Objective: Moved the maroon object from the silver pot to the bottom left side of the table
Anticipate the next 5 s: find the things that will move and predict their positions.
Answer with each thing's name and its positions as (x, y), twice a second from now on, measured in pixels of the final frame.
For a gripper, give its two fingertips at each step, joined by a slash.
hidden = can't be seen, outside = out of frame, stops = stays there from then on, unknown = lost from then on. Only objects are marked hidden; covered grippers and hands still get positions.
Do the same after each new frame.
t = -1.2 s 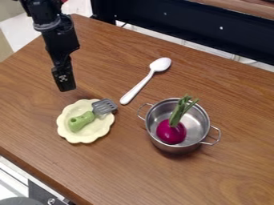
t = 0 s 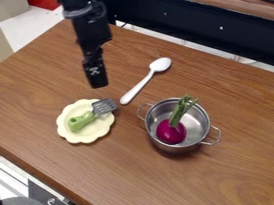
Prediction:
maroon toy onion with green leaves: (173, 125) (173, 125) (173, 125) (173, 125) (173, 125) (173, 125) (170, 124) (166, 122) (156, 116) (138, 104) (120, 91)
black robot gripper: (99, 86)/(98, 81) (129, 91)/(126, 84) (155, 99)/(145, 83) (174, 109)/(156, 89) (182, 116)/(162, 95) (183, 122)/(165, 101) (179, 119)/(166, 104) (174, 115)/(166, 106) (162, 107)/(157, 102) (139, 94)/(137, 89) (116, 81)/(116, 75)

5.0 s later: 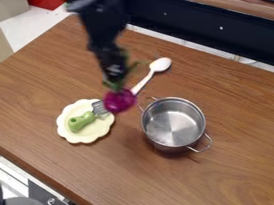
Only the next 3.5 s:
maroon toy onion with green leaves: (120, 91) (58, 87) (36, 98) (32, 115) (28, 132) (31, 131) stops
black robot gripper: (116, 81)/(116, 75) (49, 77)/(52, 72) (24, 90)/(29, 86) (21, 108)/(27, 103) (18, 126)/(24, 121) (17, 130)/(30, 114) (25, 114)/(35, 92) (57, 89)/(59, 68)

